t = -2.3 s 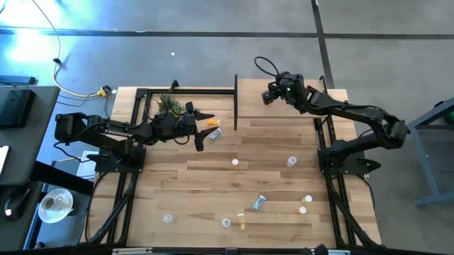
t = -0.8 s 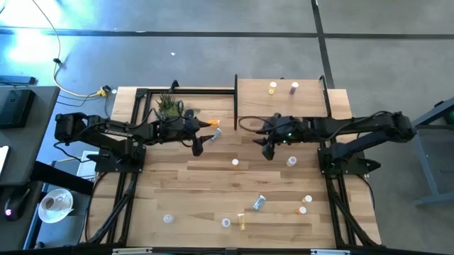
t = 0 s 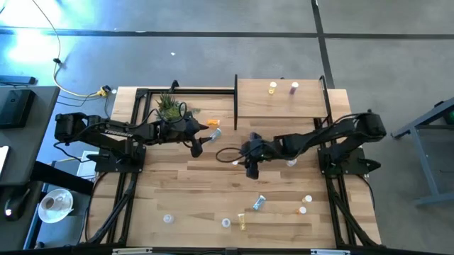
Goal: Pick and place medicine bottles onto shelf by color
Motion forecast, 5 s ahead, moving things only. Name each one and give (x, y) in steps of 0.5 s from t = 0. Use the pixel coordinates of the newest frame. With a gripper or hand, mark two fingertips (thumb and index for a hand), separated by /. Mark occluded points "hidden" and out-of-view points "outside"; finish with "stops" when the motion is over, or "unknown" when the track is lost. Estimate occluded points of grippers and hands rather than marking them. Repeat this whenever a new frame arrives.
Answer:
orange pill bottle with white cap: (235, 163) (235, 163) (235, 163) (235, 164) (238, 146) (253, 115) (278, 88) (298, 77) hidden hidden hidden
robot's right gripper: (238, 163)/(239, 154) (233, 167)/(234, 158) (232, 168)/(233, 160) (233, 167)/(233, 162) (233, 153)/(233, 148) (246, 114)/(248, 110) (275, 84)/(279, 81) (294, 74)/(299, 72) (307, 75)/(312, 74) (311, 82)/(316, 82) (311, 83)/(316, 83)

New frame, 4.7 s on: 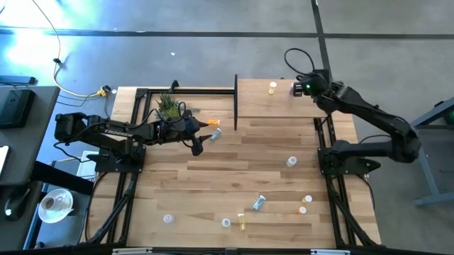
robot's left gripper: (209, 125)/(212, 135) (209, 125)/(212, 135) (209, 126)/(212, 135) (209, 125)/(212, 135) (209, 125)/(212, 135) (209, 126)/(212, 135) (209, 126)/(212, 135) (209, 126)/(212, 135) (209, 126)/(212, 135) (206, 131)/(208, 140) (195, 157)/(194, 167)
robot's right gripper: (310, 82)/(315, 82) (312, 82)/(317, 83) (312, 84)/(317, 85) (310, 84)/(315, 85) (309, 85)/(313, 86) (308, 85)/(314, 86) (308, 85)/(315, 86) (308, 85)/(315, 86) (309, 82)/(317, 83) (296, 88)/(303, 87) (285, 96)/(291, 94)

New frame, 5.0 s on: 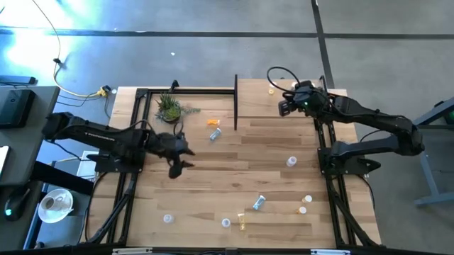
white medicine bottle: (169, 219) (169, 219) (169, 219) (169, 219) (169, 219) (169, 219) (169, 219) (169, 219) (169, 218) (170, 217) (181, 204)
robot's left gripper: (195, 157)/(194, 167) (183, 185)/(180, 196) (177, 202)/(171, 213) (171, 206)/(163, 219) (170, 203)/(164, 216) (172, 212)/(166, 225) (171, 215)/(166, 228) (171, 216)/(167, 228) (172, 215)/(169, 227) (171, 216)/(169, 223) (181, 206)/(179, 214)

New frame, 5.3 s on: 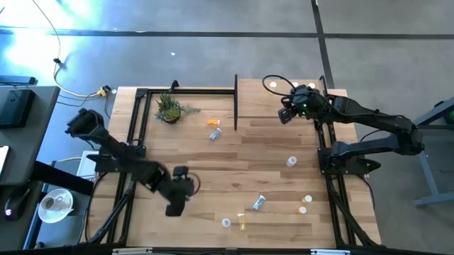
white medicine bottle: (187, 196) (202, 157) (211, 134) hidden hidden hidden hidden (246, 89) stops
human hand: outside outside outside outside (189, 236)/(182, 225) (205, 234)/(199, 224) (216, 234)/(211, 225) (221, 237)/(216, 229) (221, 234)/(216, 227) stops
robot's left gripper: (191, 193)/(190, 200) (209, 156)/(208, 163) (217, 111)/(218, 118) (213, 74)/(215, 81) (226, 56)/(229, 63) (240, 65)/(242, 72) (247, 79)/(249, 86) (248, 88)/(249, 95) stops

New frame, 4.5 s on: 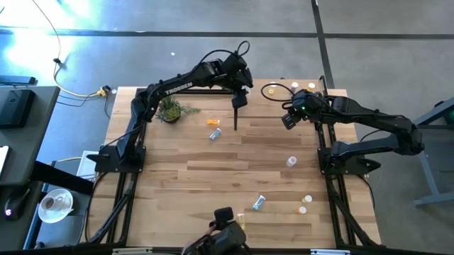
human hand: (219, 232)/(214, 225) (219, 232)/(215, 226) (220, 232)/(215, 225) (220, 232)/(215, 225) (220, 232)/(215, 225) (220, 232)/(215, 225) (221, 233)/(213, 225) (221, 236)/(211, 226) (221, 239)/(209, 229) (221, 245)/(211, 237) outside
robot's left gripper: (246, 86)/(247, 93) (246, 88)/(248, 94) (247, 87)/(248, 93) (247, 86)/(248, 92) (247, 86)/(248, 92) (247, 86)/(248, 93) (246, 85)/(248, 94) (244, 81)/(246, 90) (243, 85)/(244, 94) (243, 90)/(244, 99) (246, 106)/(246, 115)
robot's right gripper: (288, 110)/(294, 106) (288, 110)/(294, 106) (288, 110)/(294, 106) (288, 110)/(294, 106) (288, 110)/(294, 107) (288, 110)/(294, 107) (288, 110)/(294, 107) (288, 110)/(294, 107) (289, 111)/(295, 107) (287, 116)/(292, 112) (290, 130)/(295, 125)

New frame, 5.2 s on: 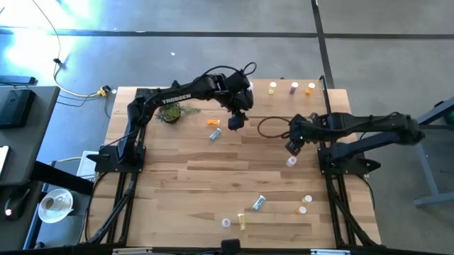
robot's left gripper: (247, 111)/(247, 119) (244, 126)/(244, 135) (241, 137)/(241, 145) (243, 147)/(242, 156) stops
robot's right gripper: (291, 137)/(295, 132) (291, 151)/(295, 145) (297, 169)/(300, 163) (305, 188)/(308, 183) (313, 207)/(317, 202) (312, 220)/(315, 215) (310, 221)/(313, 215) (303, 218)/(308, 210) (299, 214)/(305, 207) stops

